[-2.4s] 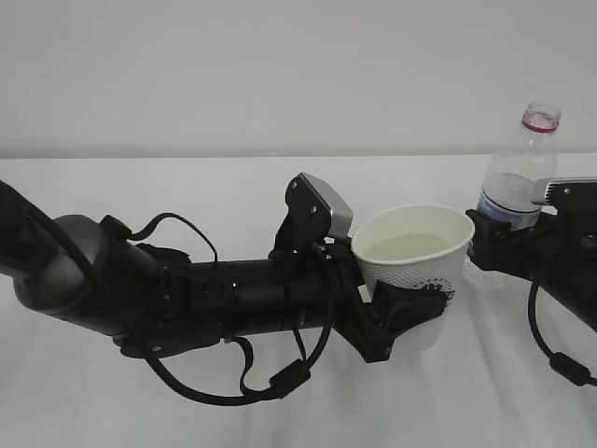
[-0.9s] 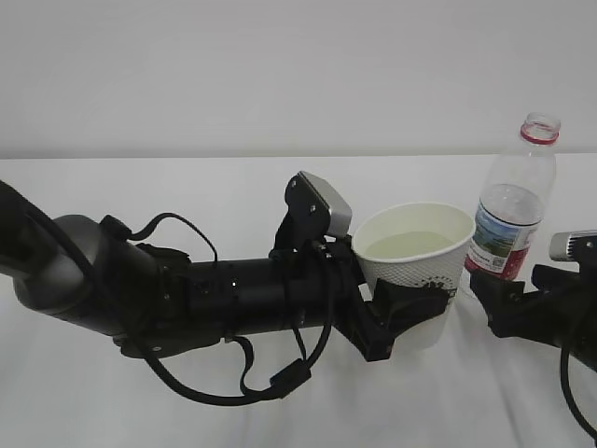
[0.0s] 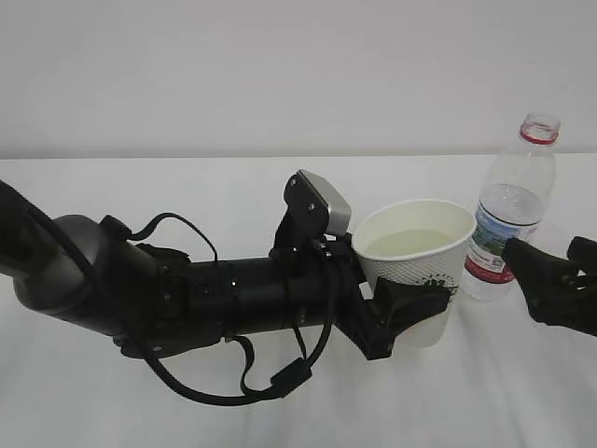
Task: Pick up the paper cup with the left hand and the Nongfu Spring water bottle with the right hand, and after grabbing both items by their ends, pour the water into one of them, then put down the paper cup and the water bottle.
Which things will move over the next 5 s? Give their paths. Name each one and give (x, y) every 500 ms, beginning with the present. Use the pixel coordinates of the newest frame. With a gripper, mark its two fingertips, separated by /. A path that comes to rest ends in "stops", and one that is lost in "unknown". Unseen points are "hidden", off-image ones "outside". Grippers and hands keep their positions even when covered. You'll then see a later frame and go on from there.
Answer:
white paper cup: (414, 268) (411, 250) (395, 242) (366, 226) (322, 216) (274, 225) (226, 228) (186, 227) (159, 224) (151, 223) (149, 223)
robot's left gripper: (410, 266)/(441, 296) (411, 248)/(443, 273) (403, 248)/(435, 277) (359, 220)/(388, 242) (321, 219)/(349, 238) (275, 225)/(302, 238) (222, 238)/(251, 247) (187, 237)/(219, 242) (155, 230)/(191, 232) (142, 229)/(178, 229) (141, 229)/(178, 229)
robot's right gripper: (512, 253)/(569, 251) (505, 256)/(557, 251) stops

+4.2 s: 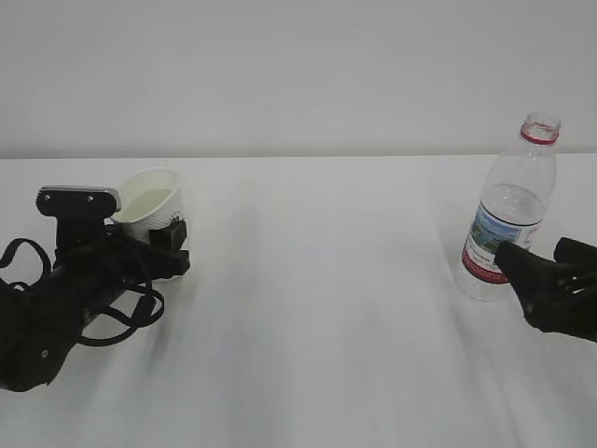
robot's left gripper: (145, 229)/(181, 230) (141, 229)/(178, 229) (138, 229)/(180, 229) (133, 224)/(184, 224) (129, 245)/(180, 246) (133, 252)/(184, 256) (120, 268)/(173, 273) (131, 271)/(180, 279) (125, 260)/(173, 268) (111, 258)/(160, 263) (92, 224)/(143, 225)
robot's right gripper: (504, 256)/(555, 252) (504, 256)/(555, 252) (504, 256)/(555, 252) (504, 256)/(555, 252) (504, 256)/(555, 252) (504, 256)/(555, 252) (504, 256)/(555, 252) (502, 257)/(552, 252) (501, 258)/(551, 253) (505, 250)/(556, 246) (501, 204)/(550, 204)

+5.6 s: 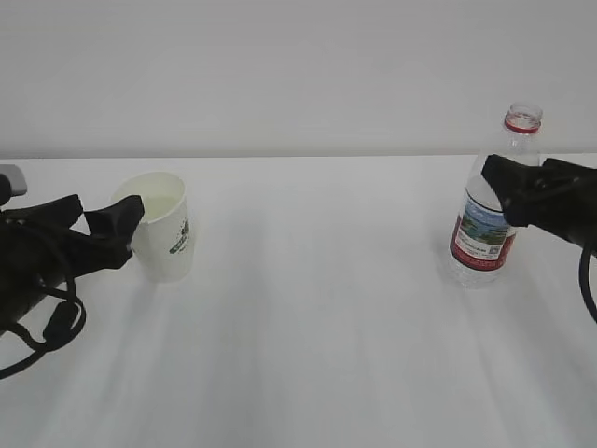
robot's left gripper: (85, 204)/(136, 203) (91, 137)/(142, 132) (68, 117)/(121, 111) (44, 105)/(101, 104) outside/(47, 94) outside outside outside stops
robot's right gripper: (491, 169)/(540, 170) (514, 125)/(567, 127) (561, 108)/outside outside outside outside outside stops

